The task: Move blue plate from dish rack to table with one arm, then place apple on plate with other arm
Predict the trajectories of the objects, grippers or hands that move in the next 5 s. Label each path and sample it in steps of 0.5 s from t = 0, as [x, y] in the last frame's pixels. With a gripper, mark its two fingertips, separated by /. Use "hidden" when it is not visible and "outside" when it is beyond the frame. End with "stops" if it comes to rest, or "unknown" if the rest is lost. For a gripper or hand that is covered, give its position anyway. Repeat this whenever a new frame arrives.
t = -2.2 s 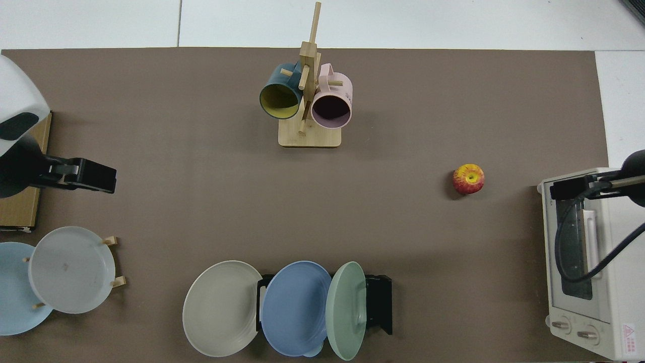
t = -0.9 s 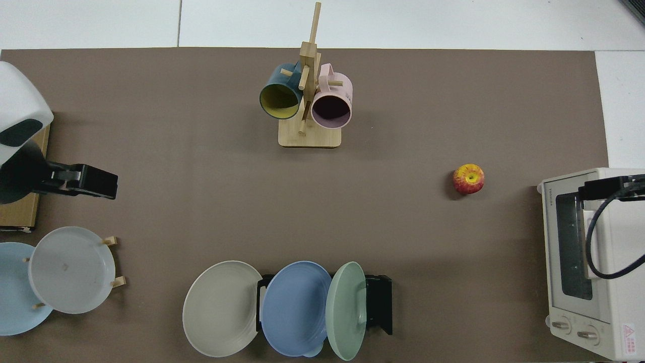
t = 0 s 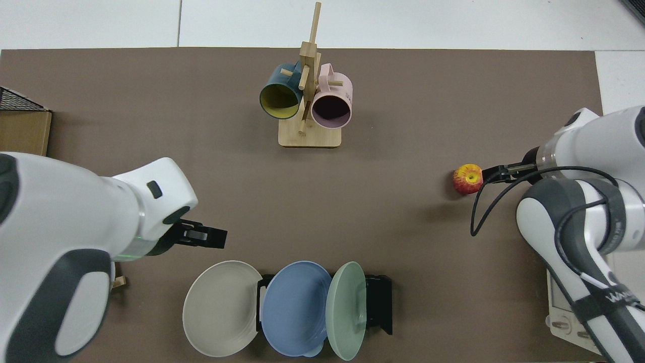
blue plate: [296, 308] [296, 308] [296, 308] [295, 307] [280, 291] [251, 234] [246, 195] [271, 193] [298, 195] stops
red-yellow apple: [468, 178] [468, 178] [468, 178] [468, 178] [475, 170] [488, 156] [482, 165] [470, 170] [434, 179] [364, 193] [308, 209]
robot's left gripper: [218, 237]/[173, 229] [271, 273]/[230, 263] [289, 303]/[251, 292] [285, 307]/[271, 303] [263, 294]/[257, 293] [222, 233]/[216, 232] [223, 199]/[219, 199] [251, 196]/[247, 197] [272, 194]/[257, 195] [257, 183]/[234, 184] [212, 189]/[173, 184]
robot's right gripper: [528, 176]/[487, 180] [497, 172]/[461, 176] [484, 172]/[451, 178] [477, 174]/[449, 181] [483, 166]/[457, 172] [502, 148]/[473, 153] [490, 161]/[459, 167] [486, 166]/[455, 171] [444, 175]/[414, 177] [381, 189]/[352, 187] [319, 210]/[292, 206]

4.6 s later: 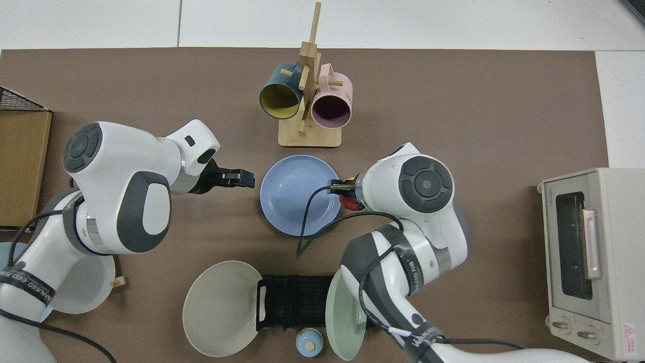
red-yellow apple: [354, 196] [301, 211] [301, 207] stops
robot's left gripper: [252, 183]/[228, 183] [207, 189]/[166, 184] [179, 187]/[124, 180] [164, 184]/[105, 178] [154, 192]/[92, 186] [148, 194]/[85, 189] [128, 190]/[66, 189] [120, 191]/[59, 187] [119, 191]/[59, 184] [112, 179]/[52, 172] [110, 177]/[49, 170]
robot's right gripper: [368, 192]/[340, 190] [317, 210]/[290, 207] [314, 205]/[288, 201] [327, 196]/[293, 190] [399, 160]/[359, 157] [493, 156]/[448, 157] [561, 174]/[513, 181] [593, 180]/[545, 188] [597, 186]/[548, 190] [604, 183]/[554, 186] [598, 170]/[548, 174]

